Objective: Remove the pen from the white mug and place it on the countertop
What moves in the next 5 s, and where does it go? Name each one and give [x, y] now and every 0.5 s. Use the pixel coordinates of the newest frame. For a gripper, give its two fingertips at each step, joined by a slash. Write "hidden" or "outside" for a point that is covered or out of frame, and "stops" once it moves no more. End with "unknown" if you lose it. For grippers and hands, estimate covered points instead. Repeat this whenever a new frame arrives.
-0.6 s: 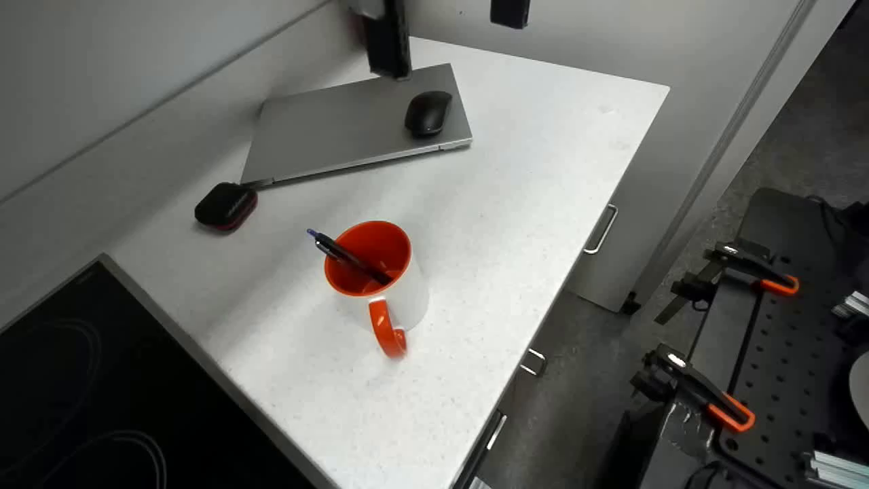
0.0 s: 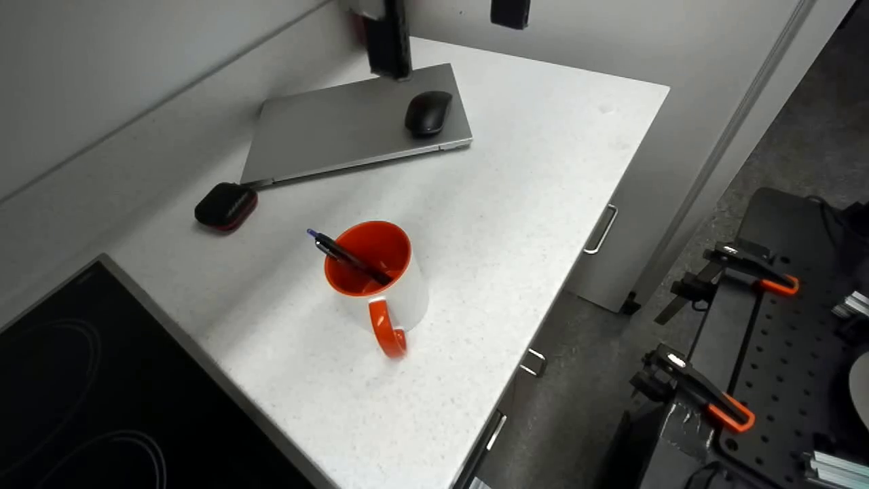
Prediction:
black pen: [357, 264] [357, 264] [357, 264] [357, 264] [357, 264] [357, 264] [357, 266] [356, 270] [346, 248] [328, 184] [377, 157]
robot gripper: [395, 75]/[509, 26] [368, 120]/[470, 69] [342, 166]/[431, 113] [316, 206]/[394, 152] [299, 230]/[373, 176] [295, 268]/[358, 209] [298, 275]/[336, 231] [310, 258]/[318, 249] [303, 217]/[313, 208] [288, 132]/[300, 124] [348, 100]/[361, 94]

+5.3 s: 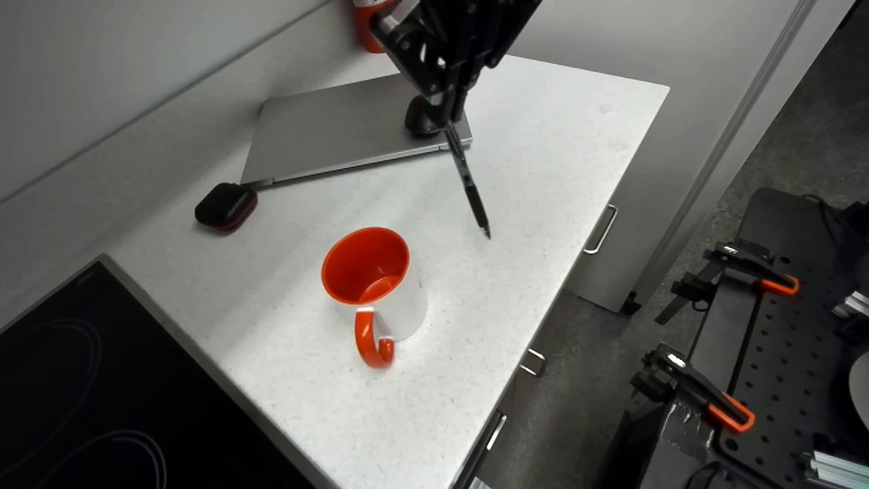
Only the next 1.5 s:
black pen: [467, 179] [499, 194] [469, 209] [454, 218]
robot gripper: [443, 125]/[454, 120] [472, 152]/[482, 147] [441, 173]/[449, 167] [417, 186]/[445, 174]

